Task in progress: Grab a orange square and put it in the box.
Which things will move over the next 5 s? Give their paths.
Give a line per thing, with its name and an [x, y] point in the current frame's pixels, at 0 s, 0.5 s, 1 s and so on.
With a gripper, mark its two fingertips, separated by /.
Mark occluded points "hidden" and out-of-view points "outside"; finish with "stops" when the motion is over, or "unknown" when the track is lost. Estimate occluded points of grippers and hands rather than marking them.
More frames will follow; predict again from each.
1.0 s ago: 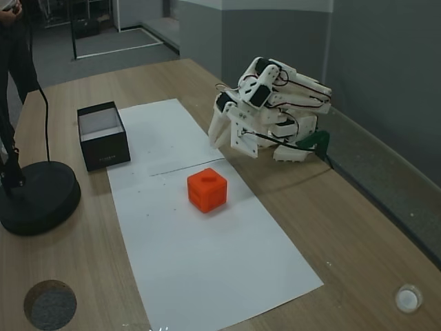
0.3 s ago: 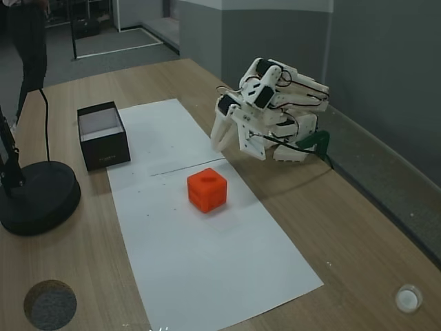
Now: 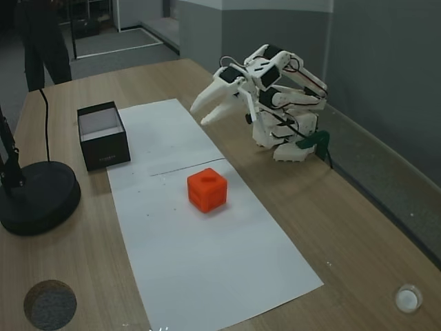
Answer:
orange cube: [207, 190] [207, 190] [207, 190] [208, 190] [186, 161] [149, 126] [111, 100] [94, 95] [101, 120] [101, 135] [101, 135]
white robot gripper: [192, 112]/[202, 123] [207, 122]/[227, 129] [200, 170]/[225, 158] [198, 188]/[221, 174] [175, 164]/[199, 152] [138, 125]/[160, 119] [101, 95]/[117, 96] [83, 89]/[95, 95] [87, 105]/[101, 115] [89, 87]/[106, 102] [128, 19]/[131, 23]

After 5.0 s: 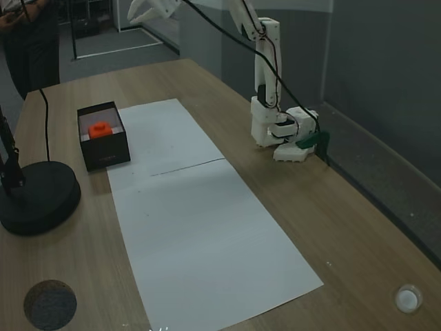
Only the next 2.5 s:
white robot gripper: [128, 19]/[131, 23] [205, 10]/[206, 14] [234, 23]/[234, 28] [224, 67]/[225, 71] [213, 112]/[216, 115] [205, 148]/[208, 150]

